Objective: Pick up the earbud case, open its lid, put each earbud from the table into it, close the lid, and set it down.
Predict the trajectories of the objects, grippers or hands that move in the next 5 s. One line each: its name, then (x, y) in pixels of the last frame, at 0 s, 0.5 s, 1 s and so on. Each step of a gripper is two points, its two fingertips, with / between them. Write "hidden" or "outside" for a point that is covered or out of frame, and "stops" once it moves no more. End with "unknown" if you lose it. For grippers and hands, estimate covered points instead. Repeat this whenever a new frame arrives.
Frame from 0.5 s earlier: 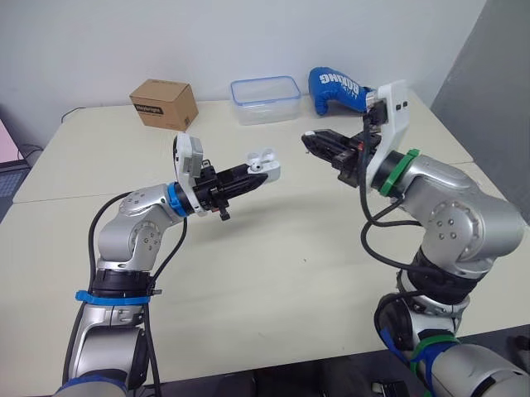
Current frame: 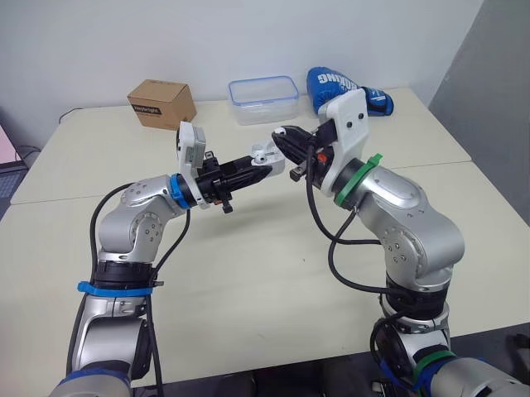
white earbud case: (268, 160) (268, 158) (268, 157) (266, 155) (265, 160) (265, 166) (266, 172) (267, 178) (261, 179) (264, 195) (267, 227)
white earbud: (280, 131) (279, 137) (278, 143) (276, 147) (272, 155) hidden hidden hidden hidden hidden hidden
left gripper: (272, 168)/(263, 158) (272, 167)/(263, 156) (272, 166)/(263, 155) (271, 164)/(262, 153) (267, 169)/(260, 158) (268, 174)/(260, 163) (269, 179)/(261, 168) (270, 184)/(263, 172) (264, 183)/(257, 174) (266, 197)/(261, 191) (272, 226)/(267, 224)
right gripper: (272, 135)/(279, 128) (272, 140)/(278, 133) (272, 145)/(278, 139) (268, 151)/(280, 140) (292, 140)/(302, 128) (290, 142)/(296, 134) (277, 151)/(281, 145) (265, 159)/(267, 156) (289, 173)/(291, 169) (308, 187)/(310, 184) (317, 215)/(318, 213)

